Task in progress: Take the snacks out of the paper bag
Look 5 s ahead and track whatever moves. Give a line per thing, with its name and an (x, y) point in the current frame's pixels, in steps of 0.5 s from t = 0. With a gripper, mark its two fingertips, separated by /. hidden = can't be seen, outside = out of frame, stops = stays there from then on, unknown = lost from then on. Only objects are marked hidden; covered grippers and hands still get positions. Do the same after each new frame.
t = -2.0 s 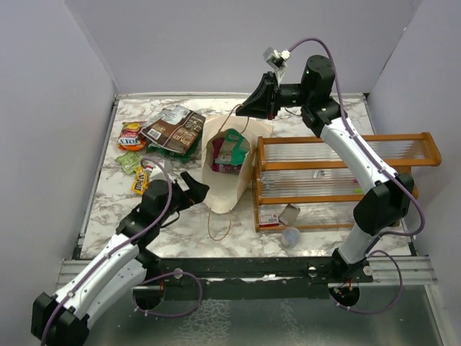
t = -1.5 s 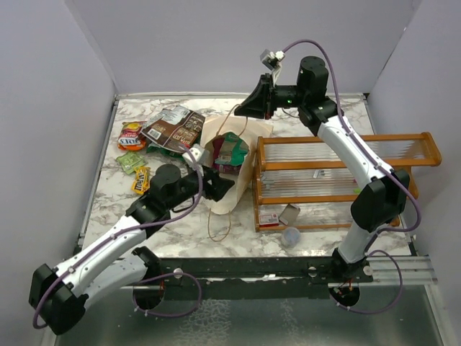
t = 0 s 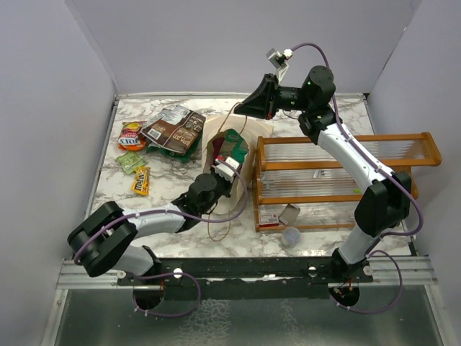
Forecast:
teal snack pouch: (233, 147) (233, 147) (233, 147) (232, 148) (232, 154) (231, 160) (223, 154) (166, 131) (154, 178) (152, 192) (153, 192)
robot's left gripper: (234, 171)/(237, 173) (231, 165)/(233, 166) (225, 153)/(239, 159) (228, 154)/(238, 158) (231, 153)/(233, 153) (227, 167)/(228, 167) (211, 165)/(212, 166) (153, 141)/(154, 141) (159, 181)/(160, 181) (165, 190)/(167, 189) (162, 171)/(182, 161)

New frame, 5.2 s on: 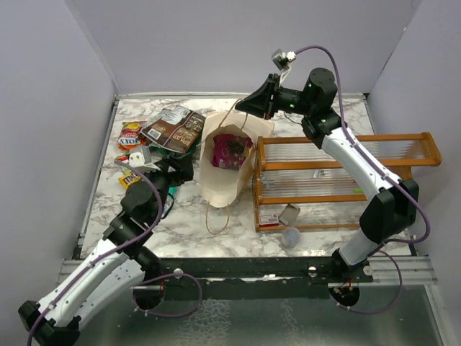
robot's left gripper: (172, 158)/(192, 154) (216, 159)/(232, 174) (223, 168)/(230, 175) (228, 166)/(233, 168) (230, 156)/(237, 159) (220, 154)/(236, 159) (217, 154)/(235, 158) (213, 150)/(231, 155) (216, 153)/(233, 157) (212, 154)/(232, 157) (223, 157)/(226, 157)

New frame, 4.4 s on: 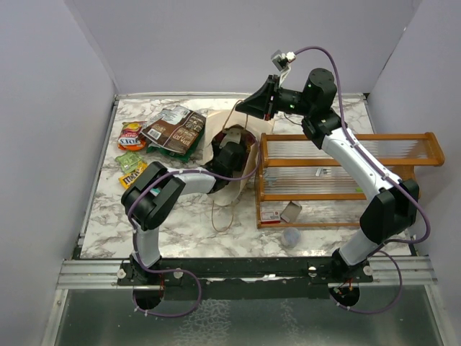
paper bag: (233, 151) (231, 150) (229, 150) (230, 153) (232, 151) (233, 148) (237, 146) (234, 149) (232, 151) (235, 147) (240, 139)
purple snack pouch: (233, 150) (233, 152) (226, 156) (220, 160) (221, 159) (226, 156) (233, 152) (232, 156) (229, 164) (227, 159) (226, 142)
robot's left gripper: (211, 153)/(232, 157) (224, 156)/(226, 157) (223, 150)/(224, 151) (222, 153)/(224, 154) (214, 162)/(228, 165) (213, 157)/(233, 160) (217, 157)/(235, 159) (226, 157)/(226, 157) (225, 155)/(225, 155) (225, 158)/(226, 158) (219, 131)/(220, 131)
robot's right gripper: (236, 106)/(236, 106) (236, 106)/(236, 106) (236, 105)/(236, 105) (236, 106)/(236, 105) (236, 106)/(236, 105) (236, 105)/(236, 105) (237, 106)/(237, 105) (237, 106)/(237, 105) (238, 104)/(238, 104) (238, 97)/(238, 97) (242, 87)/(243, 87)

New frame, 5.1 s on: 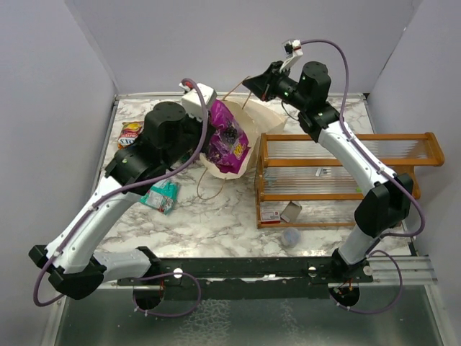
paper bag: (241, 136) (251, 124) (250, 124) (237, 120) (237, 117) (247, 117) (248, 118) stops
purple snack pouch: (226, 138) (186, 143) (174, 168) (188, 178) (196, 180) (202, 183) stops
robot's left gripper: (214, 127)/(215, 127) (164, 118)/(164, 118) (160, 165)/(160, 165) (174, 174)/(174, 174) (181, 178)/(182, 178) (181, 180)/(192, 179) (175, 164)/(197, 161) (162, 130)/(189, 128) (126, 85)/(163, 87) (104, 88)/(146, 91) (102, 90)/(145, 93)
robot's right gripper: (245, 81)/(245, 81) (252, 76)/(252, 76) (265, 65)/(265, 65) (239, 51)/(239, 51) (284, 74)/(284, 74) (300, 80)/(300, 81) (297, 84)/(309, 86) (299, 70)/(321, 68) (272, 103)/(295, 83) (354, 116)/(391, 99) (330, 102)/(364, 93)

